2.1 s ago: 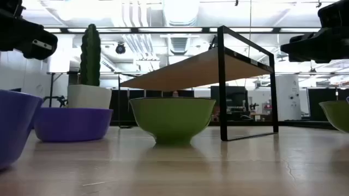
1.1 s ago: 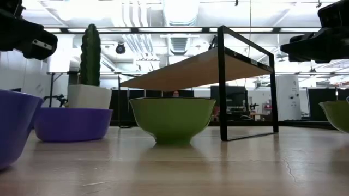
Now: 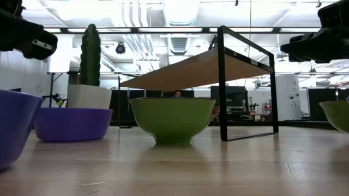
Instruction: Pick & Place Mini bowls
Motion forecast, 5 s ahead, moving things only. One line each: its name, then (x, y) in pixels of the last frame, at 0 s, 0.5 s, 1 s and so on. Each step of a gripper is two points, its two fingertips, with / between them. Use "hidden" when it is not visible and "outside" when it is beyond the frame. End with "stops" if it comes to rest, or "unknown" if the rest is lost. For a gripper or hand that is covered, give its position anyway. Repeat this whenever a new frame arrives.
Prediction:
green bowl: (346, 118) (346, 118) (346, 118) (346, 118) (346, 118) (346, 118) (346, 118) (346, 118) (346, 118) (346, 118) (347, 105)
robot's left gripper: (33, 34)/(33, 34) (33, 34)/(33, 34) (33, 10)/(33, 10) outside outside outside outside outside stops
robot's right gripper: (274, 55)/(274, 55) (274, 54)/(274, 54) (273, 39)/(273, 39) outside (286, 12)/(286, 12) outside outside outside outside outside outside

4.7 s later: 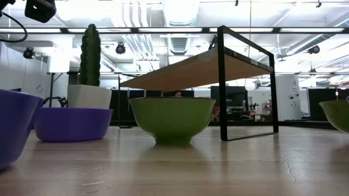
green bowl: (346, 118) (348, 96) (342, 57) (324, 26) hidden hidden hidden (194, 15) (206, 30) (218, 46) (219, 44)
robot's right gripper: outside outside outside outside outside outside outside (197, 18)/(197, 18) (213, 40)/(213, 40) (224, 50)/(224, 50) (224, 47)/(224, 47)

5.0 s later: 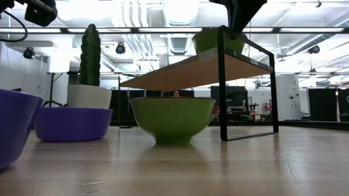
green bowl: (172, 119) (172, 119) (172, 119) (172, 119) (172, 119) (172, 119) (172, 119) (170, 119) (161, 71) (160, 13) (177, 0)
robot's right gripper: (224, 47)/(224, 47) (222, 48)/(220, 47) (215, 30)/(211, 28) outside (182, 24)/(176, 22) (175, 93)/(167, 82) (170, 124)/(163, 111) (169, 125)/(168, 125) (150, 71)/(150, 71) outside outside

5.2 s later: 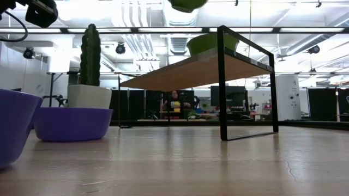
green bowl: (188, 0) (196, 11) (201, 21) (215, 9) (230, 16) (221, 21) (215, 26) (214, 31) (213, 36) (213, 37) (213, 39)
robot's right gripper: outside (187, 9)/(187, 9) (188, 20)/(188, 20) outside (232, 15)/(232, 15) (219, 19)/(219, 19) (211, 29)/(211, 29) (210, 34)/(210, 34) (210, 37)/(210, 37) (210, 29)/(208, 29) (215, 35)/(214, 34)

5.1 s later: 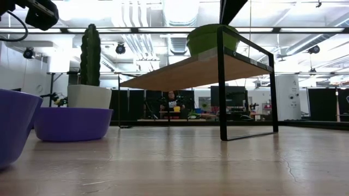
robot's right gripper: (215, 36)/(215, 35) (206, 16)/(206, 16) outside outside outside outside outside outside outside outside outside

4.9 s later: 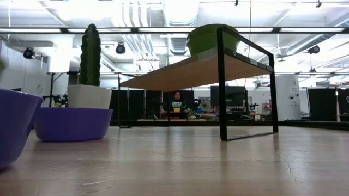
green bowl: (0, 68) hidden hidden hidden hidden hidden hidden hidden (167, 0) (197, 2) (208, 8)
robot's right gripper: outside outside outside outside outside outside outside outside outside outside (199, 8)/(199, 8)

